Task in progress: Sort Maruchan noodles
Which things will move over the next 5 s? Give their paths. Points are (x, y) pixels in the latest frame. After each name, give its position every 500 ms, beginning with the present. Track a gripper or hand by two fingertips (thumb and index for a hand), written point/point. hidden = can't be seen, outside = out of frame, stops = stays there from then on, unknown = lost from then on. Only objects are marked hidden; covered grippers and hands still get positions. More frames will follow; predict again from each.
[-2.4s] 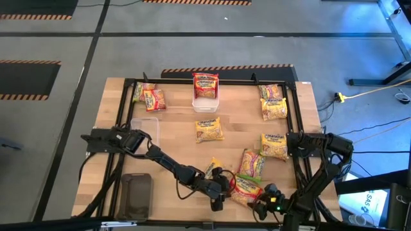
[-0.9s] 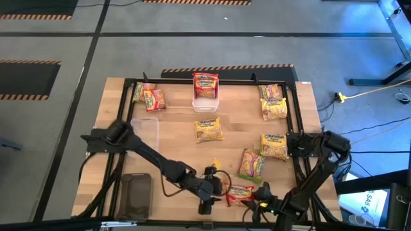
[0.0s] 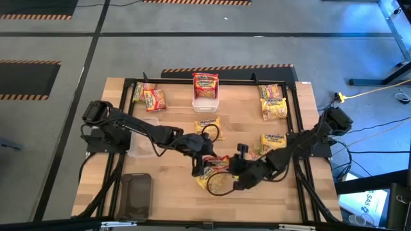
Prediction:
red Maruchan noodle packet: (217, 164) (215, 158) (214, 152) (211, 129) (207, 95) (205, 88) (205, 91) (205, 94) stops
human hand: outside outside outside outside outside (166, 227)/(173, 218) (165, 226)/(174, 217) (165, 225)/(176, 214) (166, 224)/(179, 210) outside outside
robot's left gripper: (216, 157)/(216, 165) (215, 156)/(214, 164) (214, 155)/(213, 160) (206, 124)/(206, 129) (202, 87)/(203, 91) (204, 92)/(204, 96) (204, 95)/(203, 99) (202, 92)/(202, 98) (204, 84)/(205, 90) (192, 82)/(194, 89) (157, 92)/(163, 95)
robot's right gripper: (225, 168)/(226, 162) (220, 162)/(221, 156) (217, 159)/(218, 152) (236, 156)/(238, 145) (237, 143)/(240, 134) (236, 139)/(238, 131) stops

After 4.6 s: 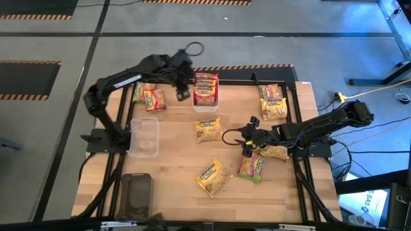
red Maruchan noodle packet: (154, 100) (154, 100) (154, 100) (165, 114) (176, 128) (175, 152) (202, 171) (203, 163) (205, 160) stops
yellow Maruchan noodle packet: (213, 177) (213, 177) (213, 177) (213, 177) (213, 177) (213, 177) (222, 182) stops
robot's left gripper: (184, 83)/(186, 89) (156, 94)/(161, 98) (154, 100)/(159, 103) (167, 108)/(171, 113) (178, 125)/(180, 131) (183, 152)/(183, 159) (201, 167)/(197, 174) (193, 165)/(193, 173) (196, 165)/(197, 172) (197, 165)/(198, 172) (200, 164)/(201, 171)
robot's right gripper: (234, 139)/(237, 131) (234, 140)/(236, 131) (234, 139)/(237, 131) (233, 140)/(235, 131) (233, 141)/(235, 133) (231, 151)/(232, 142) (230, 161)/(230, 153) (224, 156)/(225, 149) (215, 158)/(220, 151) (209, 161)/(215, 154) (205, 162)/(210, 157)

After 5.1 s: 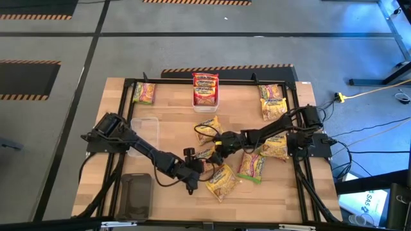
red Maruchan noodle packet: (207, 160) (207, 162) (211, 155) (215, 158) (211, 159) (211, 158) (207, 131) (203, 104) (205, 86) (206, 93) (206, 98)
robot's left gripper: (201, 163)/(202, 170) (199, 161)/(199, 169) (203, 154)/(204, 162) (209, 149)/(211, 160) (209, 150)/(211, 162) (209, 155)/(211, 162) (207, 146)/(207, 150) (201, 100)/(202, 105) (200, 91)/(201, 95) (202, 99)/(202, 103) (203, 103)/(203, 107)
robot's right gripper: (205, 162)/(209, 157) (207, 160)/(208, 159) (212, 152)/(213, 151) (216, 156)/(216, 155) (215, 157)/(215, 155) (214, 156)/(214, 154) (223, 157)/(223, 147) (238, 136)/(240, 126) (239, 131)/(241, 122) stops

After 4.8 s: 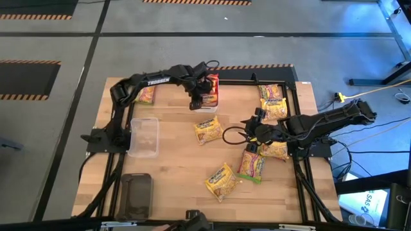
human hand: (163, 230)/(171, 225) (166, 230)/(175, 225) (169, 229)/(182, 221) outside outside outside outside outside outside outside outside
robot's left gripper: (203, 101)/(203, 105) (203, 106)/(203, 110) (202, 104)/(202, 110) (203, 96)/(203, 103) (203, 109)/(204, 116) (205, 148)/(207, 156) (215, 180)/(216, 188) (215, 187)/(216, 195) (209, 181)/(212, 189) (209, 185)/(210, 194) (208, 182)/(208, 190)
robot's right gripper: (239, 132)/(241, 123) (239, 132)/(241, 123) (239, 132)/(241, 123) (239, 133)/(241, 124) (237, 139)/(239, 131) (236, 160)/(235, 152) (238, 178)/(238, 170) (229, 180)/(231, 170) (228, 189)/(230, 179) (234, 196)/(238, 187) (227, 191)/(232, 184)

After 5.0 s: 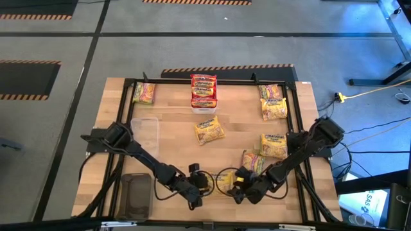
yellow Maruchan noodle packet: (220, 184) (218, 183) (217, 181) (216, 179) (215, 178) (215, 179) (216, 183) (216, 188) (212, 182) (208, 176) (190, 158)
robot's left gripper: (208, 182)/(208, 190) (207, 183)/(208, 191) (207, 183)/(208, 191) (207, 183)/(208, 191) (208, 183)/(209, 191) (206, 184)/(207, 192) (203, 178)/(203, 189) (209, 180)/(209, 193) (211, 178)/(211, 191) (211, 178)/(211, 184) (188, 157)/(189, 162)
robot's right gripper: (227, 191)/(232, 184) (220, 187)/(226, 181) (218, 189)/(223, 183) (215, 190)/(220, 187) (212, 180)/(218, 177) (215, 181)/(216, 179) (220, 186)/(220, 182) (220, 192)/(220, 187) (214, 185)/(214, 180) (212, 183)/(212, 177) (223, 180)/(223, 165)

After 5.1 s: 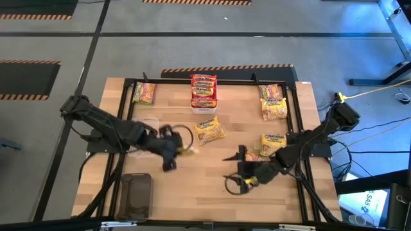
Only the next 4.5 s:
yellow Maruchan noodle packet: (183, 150) (147, 120) (141, 117) (144, 122) (147, 123) stops
robot's left gripper: (180, 148)/(181, 153) (147, 120)/(149, 125) (146, 117)/(147, 122) (147, 125)/(147, 129) (154, 127)/(154, 131) (153, 124)/(154, 130) (155, 118)/(156, 125) (161, 113)/(162, 119) (203, 121)/(206, 127) (205, 128)/(209, 133)
robot's right gripper: (223, 175)/(223, 161) (219, 164)/(220, 153) (221, 164)/(222, 153) (220, 166)/(220, 155) (220, 166)/(220, 155) (219, 169)/(219, 158) (219, 169)/(219, 158) (219, 169)/(219, 158) (223, 156)/(226, 146) (227, 146)/(230, 137)

